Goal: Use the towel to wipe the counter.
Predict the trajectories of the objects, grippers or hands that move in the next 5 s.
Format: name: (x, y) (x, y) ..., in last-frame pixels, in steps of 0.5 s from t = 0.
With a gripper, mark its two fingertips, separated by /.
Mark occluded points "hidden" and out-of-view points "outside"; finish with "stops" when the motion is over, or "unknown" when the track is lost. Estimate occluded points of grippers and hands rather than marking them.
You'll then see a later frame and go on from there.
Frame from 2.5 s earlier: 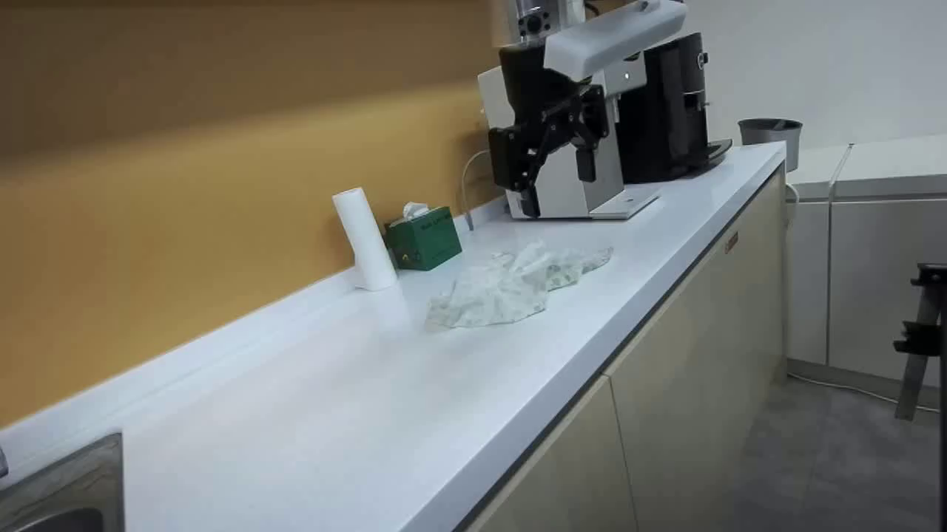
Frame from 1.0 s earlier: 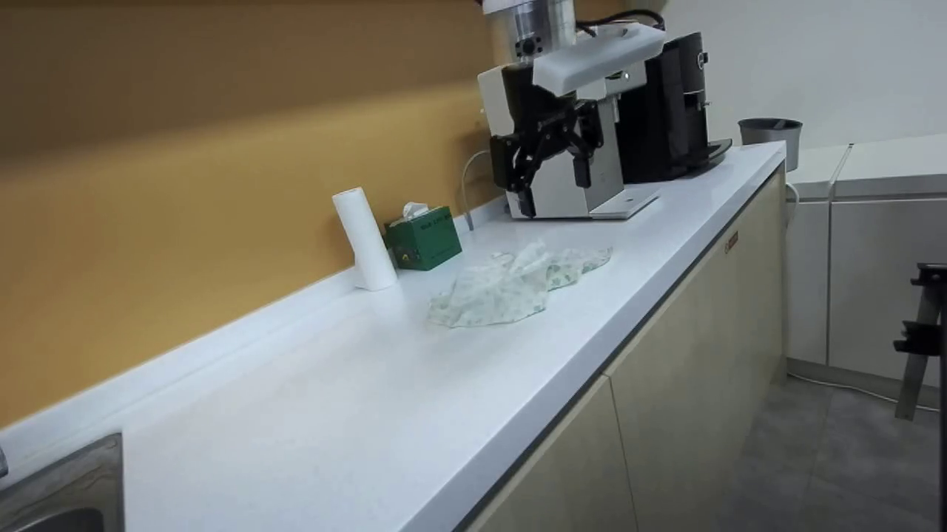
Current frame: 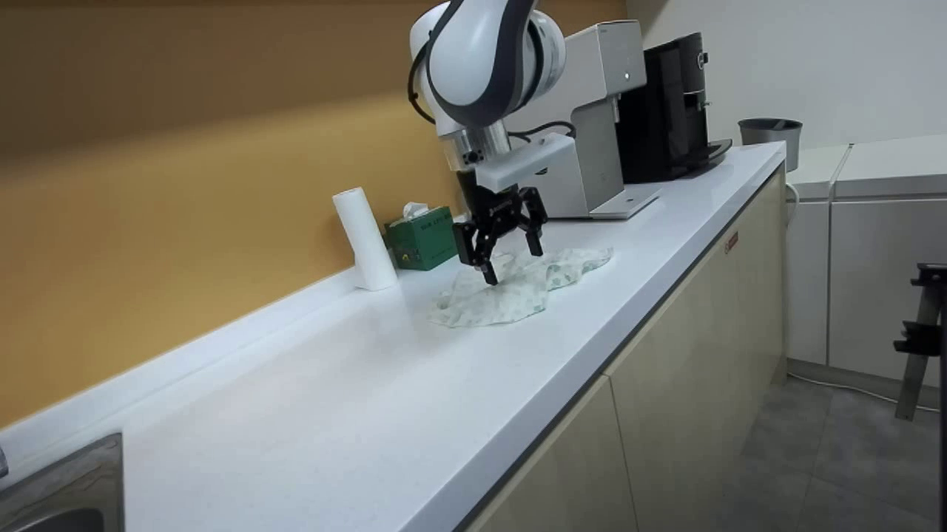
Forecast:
white and green patterned towel: (513, 285) (513, 285) (514, 285) (516, 285) (527, 281) (549, 273) (566, 270) (565, 273) (556, 274) (537, 275) (494, 278)
gripper: (535, 256)/(494, 282) (526, 265)/(489, 291) (525, 280)/(492, 303) (518, 294)/(505, 304) (525, 292)/(524, 292) (580, 270)/(579, 271) (617, 254)/(615, 254) (598, 275)/(597, 276) (569, 281)/(568, 281) (514, 288)/(513, 288) (458, 294)/(457, 294)

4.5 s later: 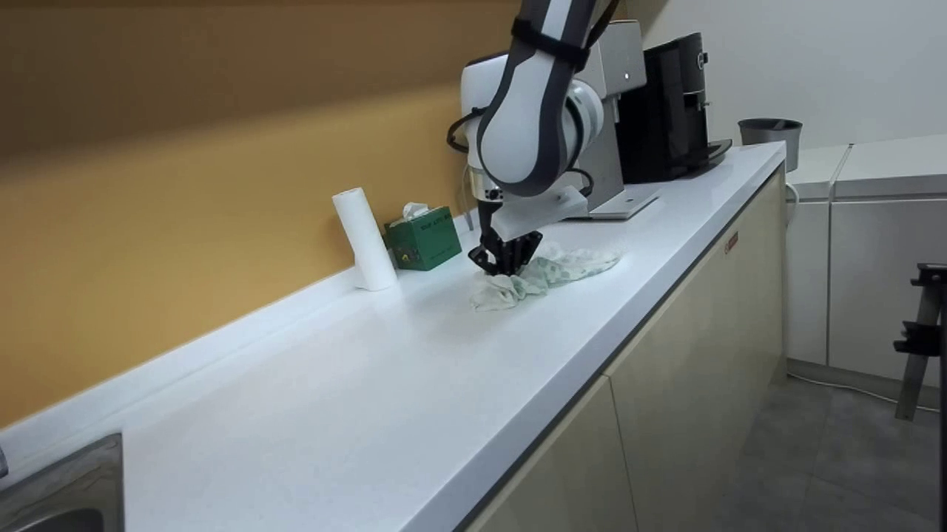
white and green patterned towel: (536, 275) (493, 278) (478, 278) (518, 266) (558, 254) (576, 251) (579, 252) (556, 259) (517, 269) (483, 277) (467, 281)
gripper: (510, 288)/(509, 289) (456, 294)/(454, 294) (446, 293)/(444, 294) (476, 284)/(475, 285) (575, 258)/(574, 259) (659, 246)/(658, 247) (620, 260)/(618, 261) (550, 274)/(549, 275) (485, 289)/(484, 290) (436, 301)/(435, 302) (433, 298)/(419, 309)

